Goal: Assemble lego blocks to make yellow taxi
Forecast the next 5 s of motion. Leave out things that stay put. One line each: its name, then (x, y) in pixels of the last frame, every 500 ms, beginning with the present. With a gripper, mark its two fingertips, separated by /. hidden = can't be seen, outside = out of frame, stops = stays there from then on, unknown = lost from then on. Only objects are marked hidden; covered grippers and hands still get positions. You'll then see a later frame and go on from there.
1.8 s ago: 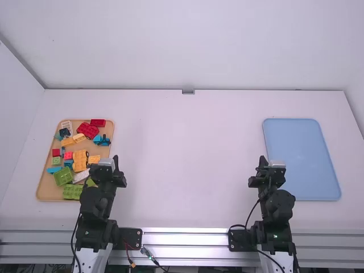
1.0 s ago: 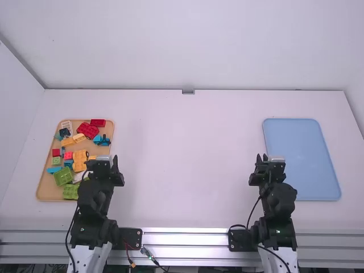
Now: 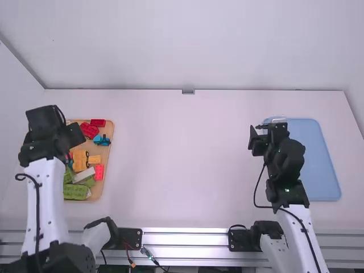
robot's left gripper: (57, 141)/(77, 133) (36, 148)/(62, 137) (50, 159)/(74, 153) (61, 156)/(81, 150) (72, 156)/(92, 153) (68, 165)/(86, 160) (71, 166)/(86, 162) (70, 165)/(87, 161) (73, 167)/(90, 164) (76, 167)/(89, 165) (72, 162)/(85, 159)
robot's right gripper: (251, 126)/(272, 124) (245, 114)/(271, 110) (242, 111)/(269, 106) (235, 112)/(262, 105) stops

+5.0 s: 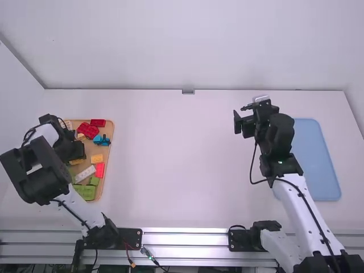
yellow lego car base with wheels: (77, 154) (106, 130) (155, 148) (192, 164) (182, 171) stops
robot's left gripper: (72, 162)/(85, 159) (98, 138)/(110, 139) (168, 148)/(172, 161) (179, 161)/(179, 174) (176, 163)/(176, 181) (171, 156)/(171, 177) (134, 136)/(141, 155) (93, 138)/(108, 150) (93, 151)/(101, 165) stops

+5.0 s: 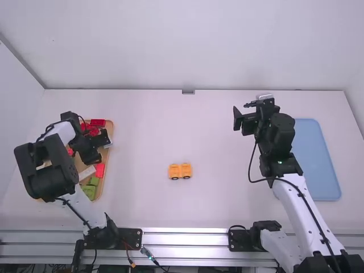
yellow lego brick: hidden (97, 159) (97, 159) (97, 159) (97, 159) (96, 159) (96, 158) (96, 157) (98, 144) (107, 126) (140, 122)
robot's left gripper: (95, 151)/(100, 162) (93, 150)/(98, 162) (93, 151)/(98, 162) (95, 154)/(100, 164) (96, 156)/(99, 162) (95, 156)/(99, 162) (94, 156)/(99, 164) (94, 156)/(97, 161) (92, 145)/(96, 149) (104, 127)/(107, 131) (144, 120)/(144, 127)
robot's right gripper: (234, 107)/(261, 102) (228, 108)/(254, 102) (228, 109)/(255, 102) (228, 108)/(255, 102) (228, 108)/(255, 102) (228, 108)/(255, 101) (228, 108)/(255, 101) (228, 108)/(255, 101) (228, 107)/(255, 101) (220, 105)/(245, 99) (196, 116)/(209, 98)

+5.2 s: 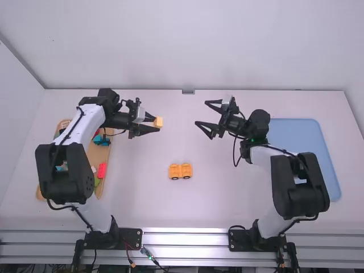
yellow lego brick: (158, 122) (179, 117) (180, 118) (185, 119) (186, 119) (186, 119) (190, 118) hidden hidden (212, 162) (209, 169)
robot's left gripper: (159, 121)/(158, 129) (180, 115)/(180, 123) (182, 117)/(182, 124) (188, 119)/(186, 126) (188, 119)/(187, 126) (188, 119)/(187, 126) (189, 111)/(186, 134) (171, 111)/(180, 128) (159, 107)/(171, 123) (137, 104)/(153, 116) (124, 104)/(140, 113)
robot's right gripper: (196, 122)/(205, 103) (184, 134)/(189, 111) (184, 127)/(188, 107) (181, 127)/(183, 111) (182, 124)/(184, 112) (182, 122)/(183, 114) (183, 122)/(184, 114) (197, 122)/(201, 118) (202, 143)/(204, 136) (206, 164)/(206, 157) (201, 168)/(202, 162)

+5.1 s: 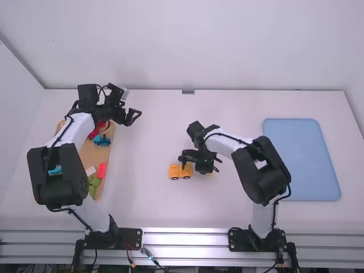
robot's left gripper: (125, 103)/(141, 113) (126, 106)/(141, 115) (126, 107)/(141, 115) (126, 109)/(142, 117) (126, 107)/(142, 112) (139, 111)/(151, 120) (155, 119)/(161, 137) (169, 128)/(170, 150) (174, 140)/(172, 164) (180, 147)/(180, 169) (179, 151)/(181, 172)
robot's right gripper: (202, 172)/(203, 166) (204, 170)/(205, 164) (203, 172)/(205, 164) (199, 171)/(203, 151) (199, 143)/(204, 122) (201, 140)/(203, 118) (202, 149)/(203, 127) (210, 154)/(208, 131) (212, 168)/(209, 145) (204, 168)/(206, 146) (207, 174)/(209, 153)

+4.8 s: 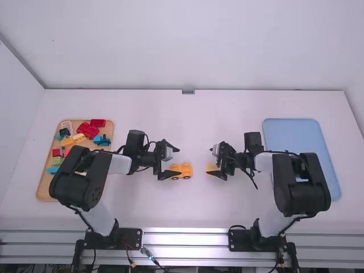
yellow lego brick: (211, 168) (210, 168) (210, 168) (210, 168) (210, 168) (207, 166) (203, 164) (199, 161) (194, 162) (189, 161) (190, 163)
robot's left gripper: (179, 151)/(181, 173) (179, 151)/(181, 173) (179, 152)/(181, 173) (179, 152)/(181, 173) (178, 155)/(180, 176) (178, 158)/(180, 179) (179, 161)/(181, 179) (180, 165)/(180, 178) (182, 160)/(182, 172) stops
robot's right gripper: (207, 172)/(210, 150) (210, 174)/(212, 155) (208, 175)/(209, 162) (209, 170)/(210, 163) (209, 169)/(209, 164) (204, 168)/(204, 162) (198, 166)/(198, 159) (197, 164)/(196, 158) (191, 168)/(190, 161) stops

